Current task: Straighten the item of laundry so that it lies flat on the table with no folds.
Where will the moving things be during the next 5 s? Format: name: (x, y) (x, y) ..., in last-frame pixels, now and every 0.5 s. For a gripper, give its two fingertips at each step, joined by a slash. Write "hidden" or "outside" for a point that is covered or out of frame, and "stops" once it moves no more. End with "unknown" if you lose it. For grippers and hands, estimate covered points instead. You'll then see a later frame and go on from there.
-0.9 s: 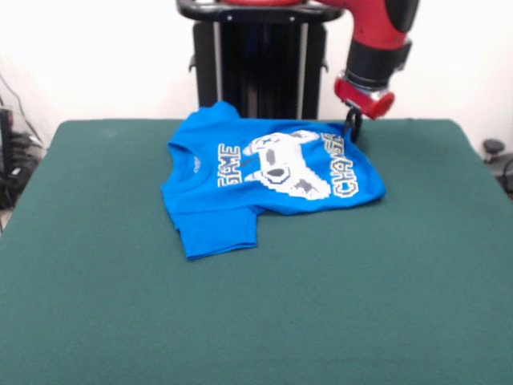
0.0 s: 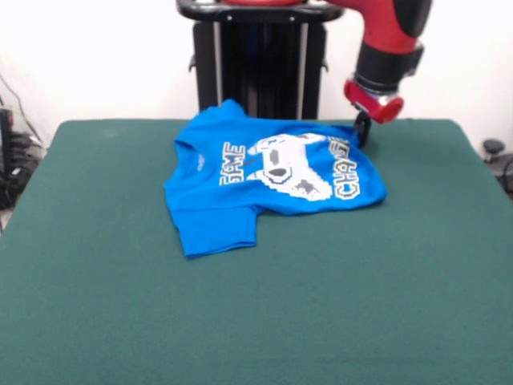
blue printed T-shirt: (264, 172) (295, 167) (319, 164) (323, 163) (332, 162) (345, 160) (344, 163) (341, 167) stops
gripper: (358, 143)/(358, 143) (413, 139)/(413, 139) (442, 147)/(442, 147) (465, 165)/(447, 153) (474, 130)/(455, 118) (482, 100)/(461, 90) (471, 102)/(448, 93) (443, 112)/(421, 101) (434, 115)/(413, 104) (412, 149)/(392, 135) (389, 179)/(370, 164)

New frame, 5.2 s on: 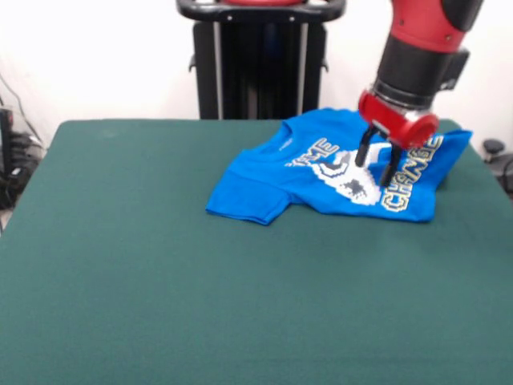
blue printed T-shirt: (341, 167) (341, 167) (341, 167) (341, 167) (340, 167) (340, 168) (339, 168) (338, 168) (333, 170) (329, 171) (329, 171)
gripper: (379, 186)/(362, 171) (380, 209)/(362, 194) (410, 217)/(391, 202) (424, 189)/(403, 175) (392, 205)/(374, 190) (390, 209)/(372, 194) (391, 209)/(371, 195) (392, 209)/(369, 197) (382, 217)/(358, 205) (382, 217)/(358, 205) (416, 215)/(388, 204)

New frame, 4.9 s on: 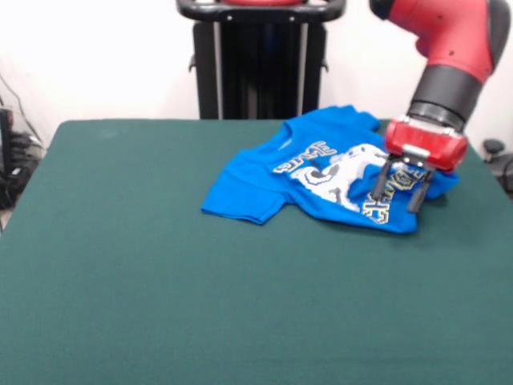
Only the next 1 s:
gripper: (411, 212)/(384, 202) (428, 238)/(400, 227) (423, 207)/(397, 193)

